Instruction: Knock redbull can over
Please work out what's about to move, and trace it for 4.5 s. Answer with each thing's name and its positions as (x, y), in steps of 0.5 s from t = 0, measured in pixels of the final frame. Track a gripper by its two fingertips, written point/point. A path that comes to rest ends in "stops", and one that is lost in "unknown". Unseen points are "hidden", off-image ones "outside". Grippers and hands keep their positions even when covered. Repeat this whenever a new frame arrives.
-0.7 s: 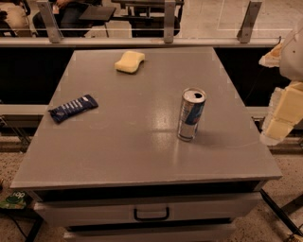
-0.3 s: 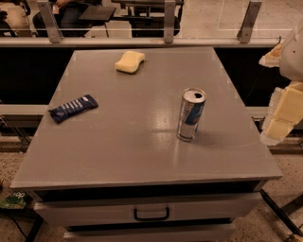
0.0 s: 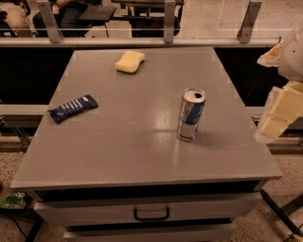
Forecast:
silver and blue Red Bull can: (191, 114) (191, 114) (191, 114) (191, 114) (191, 114) (192, 112) (199, 104) (205, 96) (206, 97) (205, 100)
robot gripper: (260, 139)/(258, 62) (238, 135)/(243, 64) (215, 134)/(223, 69) (195, 134)/(204, 75) (184, 130)/(192, 81) (180, 113)/(186, 89) (187, 106)/(190, 83) (193, 101)/(191, 80) (196, 106)/(189, 85) (196, 113)/(185, 91)

